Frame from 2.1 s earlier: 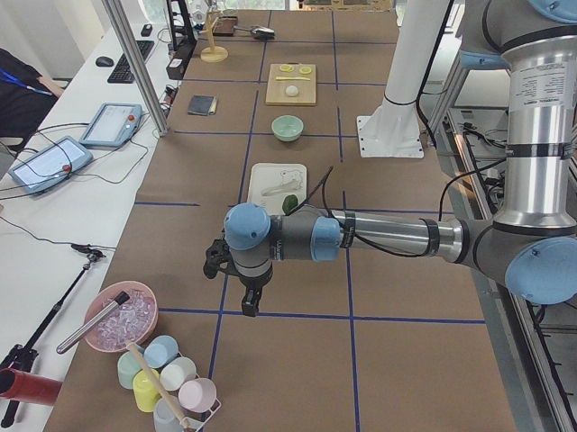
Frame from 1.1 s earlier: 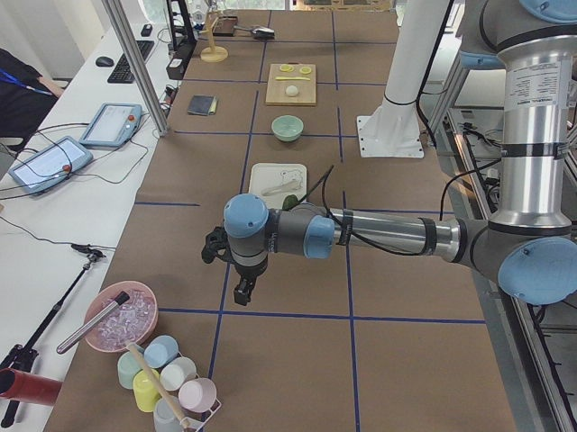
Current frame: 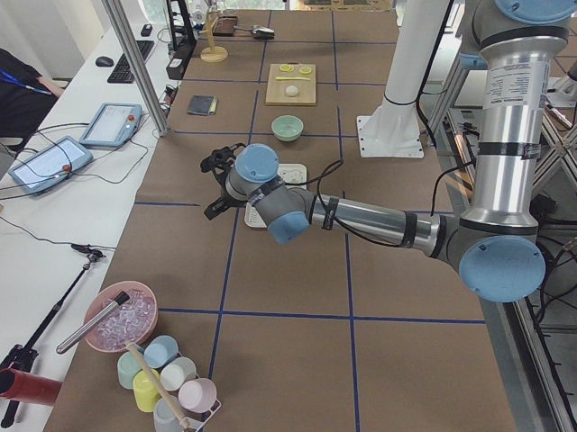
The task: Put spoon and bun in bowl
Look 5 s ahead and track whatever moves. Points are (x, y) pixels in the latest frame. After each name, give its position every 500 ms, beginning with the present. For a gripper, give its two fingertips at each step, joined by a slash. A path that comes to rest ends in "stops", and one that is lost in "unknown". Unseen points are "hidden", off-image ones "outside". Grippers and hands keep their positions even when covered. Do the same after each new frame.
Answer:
white spoon: (282, 187) (282, 187) (282, 187) (282, 187) (282, 187) (282, 187) (282, 187) (283, 169) (283, 146) (284, 123) (283, 127)
robot's left gripper: (214, 214)/(238, 198) (225, 192)/(242, 175) (253, 193)/(257, 174) (266, 190)/(265, 175) (269, 192)/(268, 180) (269, 195)/(268, 185) (267, 193)/(267, 189) (267, 182)/(267, 179) (267, 152)/(266, 149) (273, 132)/(271, 130) (280, 132)/(278, 130)

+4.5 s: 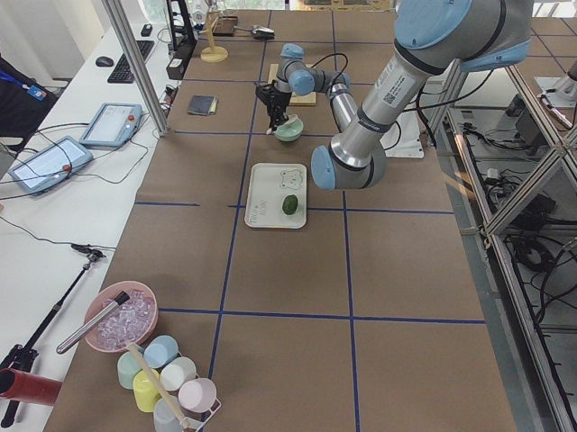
robot's left gripper: (273, 132)/(271, 130) (280, 132)/(278, 130) (280, 134)/(277, 131) (283, 135)/(277, 124) (267, 134)/(271, 120) (221, 165)/(238, 152) (208, 247)/(224, 225) (242, 300)/(253, 269) (248, 306)/(259, 274) (247, 303)/(258, 271) (246, 300)/(257, 269)
robot's right gripper: (286, 3)/outside (286, 3)/outside (286, 3)/outside (286, 3)/outside (286, 3)/outside (285, 2)/outside outside (286, 9)/(280, 3) (287, 43)/(282, 36) (287, 78)/(283, 69) (291, 90)/(287, 80)

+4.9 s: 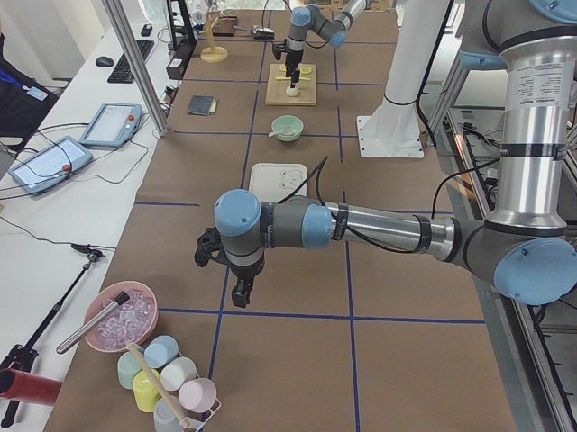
white bun: (292, 91) (291, 91) (291, 92) (289, 94) (288, 107) (287, 119) (289, 127) stops
robot's left gripper: (246, 301)/(257, 269) (244, 299)/(256, 268) (244, 299)/(255, 267) (243, 298)/(255, 267) (243, 297)/(255, 266) (243, 297)/(255, 266) (243, 297)/(255, 266) (243, 298)/(255, 266) (244, 300)/(255, 268) (247, 305)/(258, 273) (255, 309)/(265, 277)
robot's right gripper: (291, 89)/(286, 79) (292, 93)/(288, 83) (290, 91)/(289, 88) (287, 94)/(286, 93) (285, 105)/(285, 105) (283, 121)/(283, 120) (287, 126)/(287, 125) (287, 128)/(287, 122) (274, 103)/(272, 91) (261, 60)/(257, 49) (273, 20)/(266, 11)

